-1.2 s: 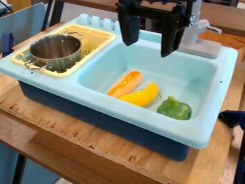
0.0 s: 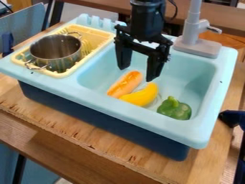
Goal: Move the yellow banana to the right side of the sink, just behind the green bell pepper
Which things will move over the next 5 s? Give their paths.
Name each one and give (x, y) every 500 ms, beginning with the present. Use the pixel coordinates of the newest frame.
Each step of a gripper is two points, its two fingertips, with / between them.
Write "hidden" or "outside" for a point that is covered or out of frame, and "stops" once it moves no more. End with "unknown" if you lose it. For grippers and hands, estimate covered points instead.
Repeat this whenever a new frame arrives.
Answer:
yellow banana: (141, 96) (141, 96) (141, 96) (140, 96) (139, 96) (142, 91) (155, 88) (167, 90) (171, 92) stops
black robot gripper: (123, 69)/(150, 81) (132, 73)/(158, 85) (132, 83)/(159, 95) (133, 88)/(155, 98) (134, 94)/(152, 102) (142, 91)/(155, 98) (156, 87)/(170, 94) (168, 90)/(182, 97) (170, 92)/(189, 99) (167, 76)/(194, 87) (166, 61)/(195, 75)

